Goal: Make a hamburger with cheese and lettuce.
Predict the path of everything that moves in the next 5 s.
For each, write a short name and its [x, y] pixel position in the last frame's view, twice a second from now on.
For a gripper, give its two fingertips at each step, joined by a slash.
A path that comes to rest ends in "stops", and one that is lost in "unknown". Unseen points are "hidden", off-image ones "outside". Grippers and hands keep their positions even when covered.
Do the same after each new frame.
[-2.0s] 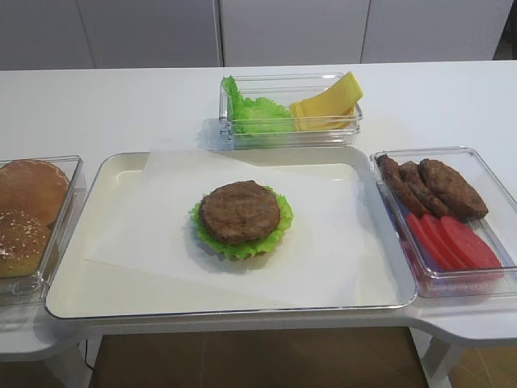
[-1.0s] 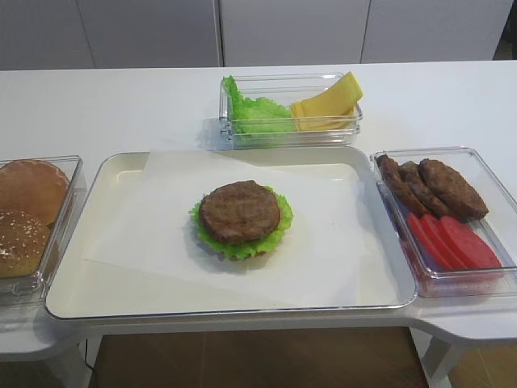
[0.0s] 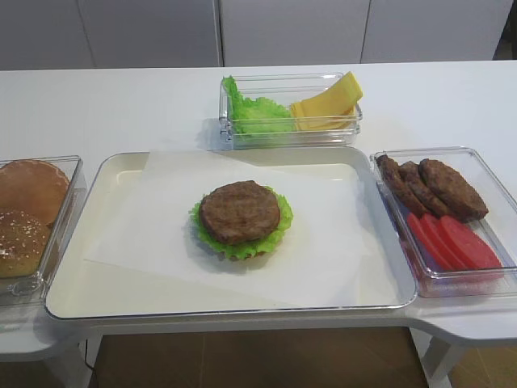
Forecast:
robot's right gripper: outside outside outside [513, 147]/outside [450, 67]/[484, 77] [397, 54]/[426, 61] [361, 56]/[386, 63] [346, 72]/[369, 78] [347, 79]/[363, 84] [350, 80]/[356, 82] [350, 81]/[354, 82]

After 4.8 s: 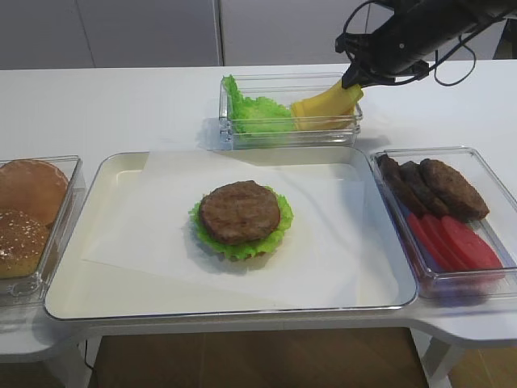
yellow cheese slice: [331, 100] [333, 98] [339, 93] [344, 87] [352, 66] [359, 44] [353, 43] [292, 111] [223, 172] [211, 195] [221, 209]
robot's right gripper: [350, 80]/[354, 82] [352, 77]/[353, 78] [352, 77]/[353, 77] [355, 56]/[355, 56] [358, 27]/[359, 27] outside outside [283, 73]/[283, 73] [204, 123]/[204, 123] [195, 156]/[195, 156] [211, 168]/[211, 168]

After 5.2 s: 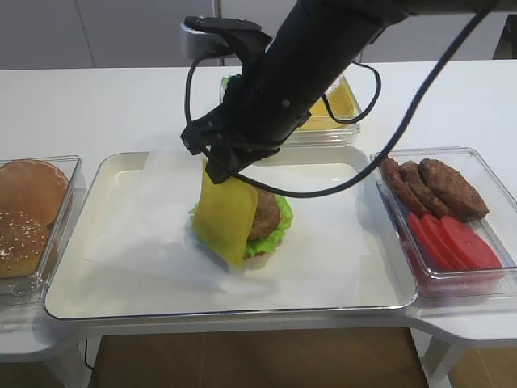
yellow cheese slice: [225, 213] [230, 213] [232, 212] [235, 212] stops
robot's right gripper: [217, 172]/[217, 172] [230, 168]/[230, 168] [236, 169]/[236, 169] [242, 173]/[242, 173] [245, 170]/[245, 170] [239, 171]/[240, 171] [245, 175]/[245, 175] [244, 173]/[244, 173] [240, 178]/[257, 166] [248, 173]/[269, 158] [308, 139]/[341, 121]

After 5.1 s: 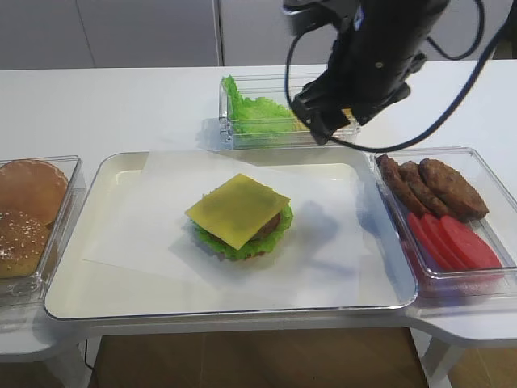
robot's right gripper: [325, 134]/[360, 118] [431, 88]/[475, 85] [473, 84]/outside outside outside outside stops

